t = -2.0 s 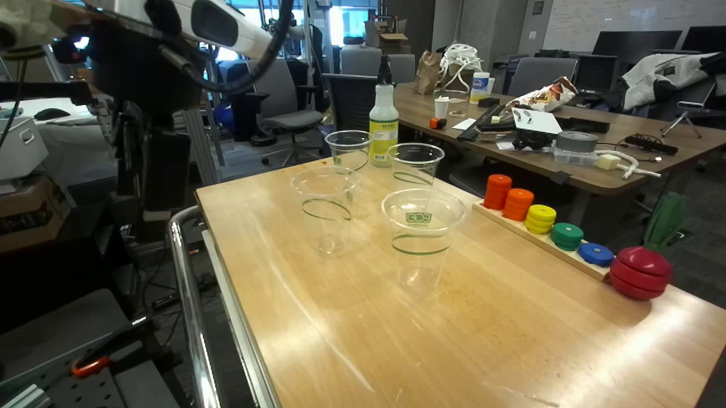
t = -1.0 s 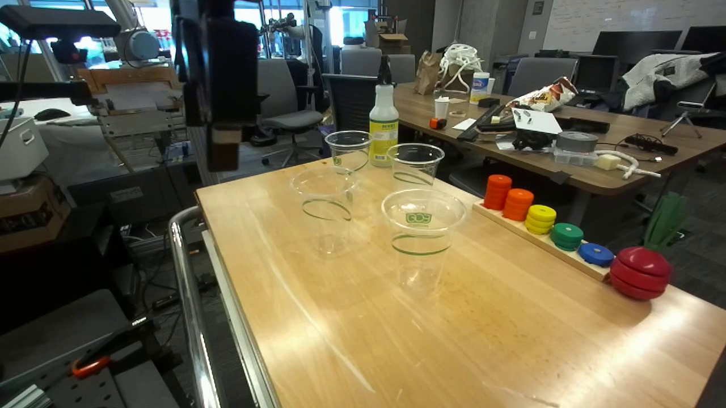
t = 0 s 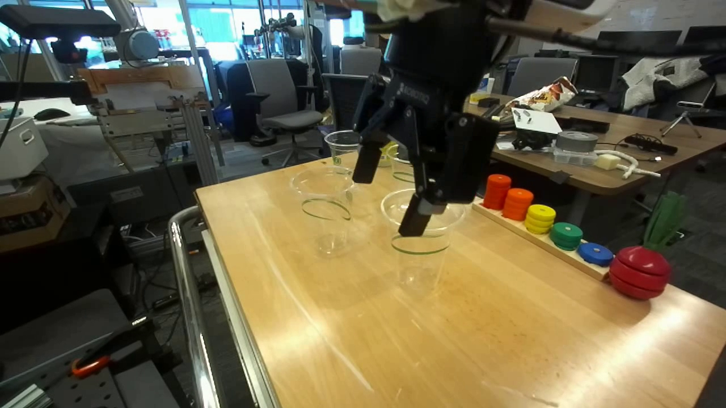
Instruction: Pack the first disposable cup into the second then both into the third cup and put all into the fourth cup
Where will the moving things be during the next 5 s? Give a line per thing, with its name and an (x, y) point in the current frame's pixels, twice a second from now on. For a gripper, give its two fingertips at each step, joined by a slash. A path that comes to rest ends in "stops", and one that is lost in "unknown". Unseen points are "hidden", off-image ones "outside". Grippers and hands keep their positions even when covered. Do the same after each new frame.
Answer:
clear plastic cup: (421, 240) (421, 240) (421, 240) (424, 237) (422, 237) (398, 182) (352, 132) (312, 134) (306, 168) (310, 190) (319, 204)
gripper: (409, 236)/(362, 187) (441, 261)/(399, 204) (452, 276)/(418, 227) (450, 259)/(441, 245) (441, 252)/(439, 249) (424, 203)/(422, 200) (363, 110)/(361, 109) (322, 123)/(320, 122) (317, 167)/(315, 164) (326, 191)/(309, 173) (340, 192)/(304, 156)

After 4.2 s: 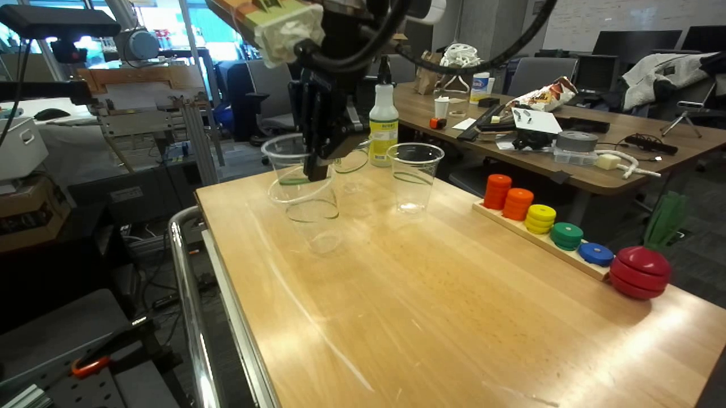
clear plastic cup: (304, 181) (313, 195) (319, 204) (321, 205) (322, 206) (324, 208) (321, 200) (321, 140) (360, 58) (414, 59) (431, 84)
clear plastic cup: (312, 211) (317, 209) (320, 209) (322, 210) (323, 210) (325, 213) (322, 206) (322, 147) (360, 64) (415, 64) (431, 88)
gripper: (317, 182)/(313, 177) (333, 191)/(308, 165) (340, 195)/(304, 159) (343, 209)/(308, 172) (353, 218)/(326, 190) (342, 217)/(336, 209) (332, 214)/(329, 210) (326, 135)/(323, 130) (382, 24)/(377, 22) (441, 37)/(436, 35) (460, 68)/(456, 66)

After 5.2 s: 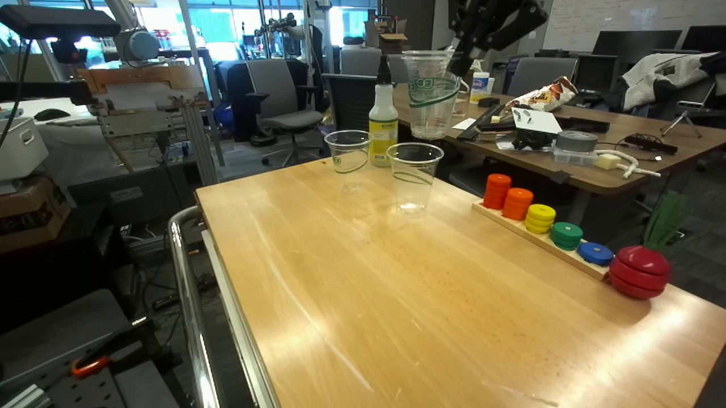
clear plastic cup: (432, 93) (419, 107) (416, 118) (419, 128) (419, 158) (418, 173) stops
clear plastic cup: (431, 97) (417, 112) (415, 122) (418, 132) (418, 162) (418, 177) stops
gripper: (459, 78)/(455, 76) (440, 100)/(436, 97) (445, 104)/(441, 102) (442, 120)/(439, 117) (451, 137)/(429, 121) (479, 140)/(432, 112) (482, 147)/(439, 120) (494, 160)/(455, 134) (504, 156)/(464, 131) (504, 146)/(463, 125) (477, 137)/(438, 116)

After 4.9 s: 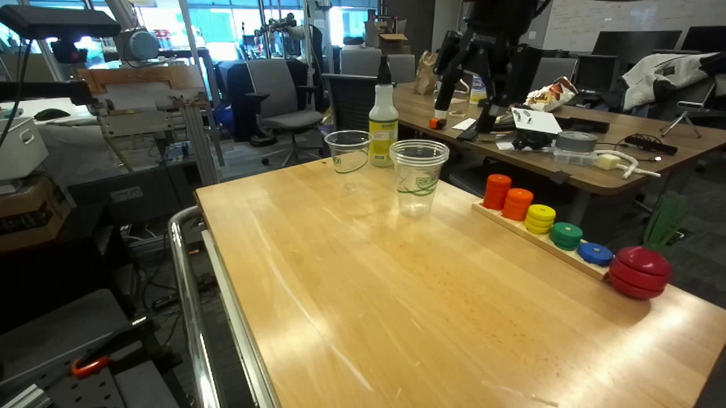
clear plastic cup: (417, 173) (417, 173) (417, 173) (417, 173) (423, 176) (418, 168) (387, 110) (357, 76) (344, 86) (339, 100) (338, 109)
clear plastic cup: (417, 177) (417, 177) (417, 177) (417, 177) (423, 181) (418, 173) (388, 114) (358, 80) (345, 89) (340, 103) (339, 112)
clear plastic cup: (417, 181) (417, 181) (417, 181) (417, 181) (423, 185) (418, 178) (388, 119) (359, 84) (345, 93) (340, 108) (339, 117)
gripper: (481, 135)/(442, 114) (450, 164)/(416, 140) (453, 176)/(419, 152) (444, 200)/(423, 182) (438, 183)/(435, 180) (432, 179)/(429, 177) (411, 97)/(408, 96) (366, 61)/(363, 60) (359, 82)/(356, 81) (353, 96)/(351, 94) (353, 109)/(350, 108)

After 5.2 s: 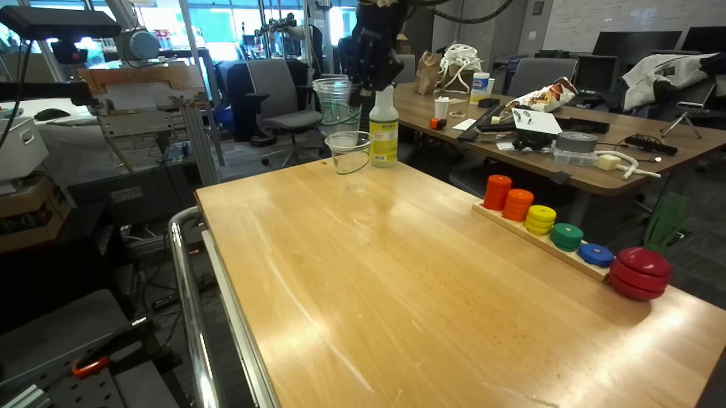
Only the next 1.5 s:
clear plastic cup: (339, 111) (352, 148) (354, 154) (355, 155)
clear plastic cup: (340, 114) (353, 152) (355, 157) (355, 159)
clear plastic cup: (340, 119) (353, 155) (356, 161) (356, 162)
gripper: (356, 109)/(353, 108) (369, 123)/(362, 120) (384, 117)/(355, 105) (390, 65)/(343, 54)

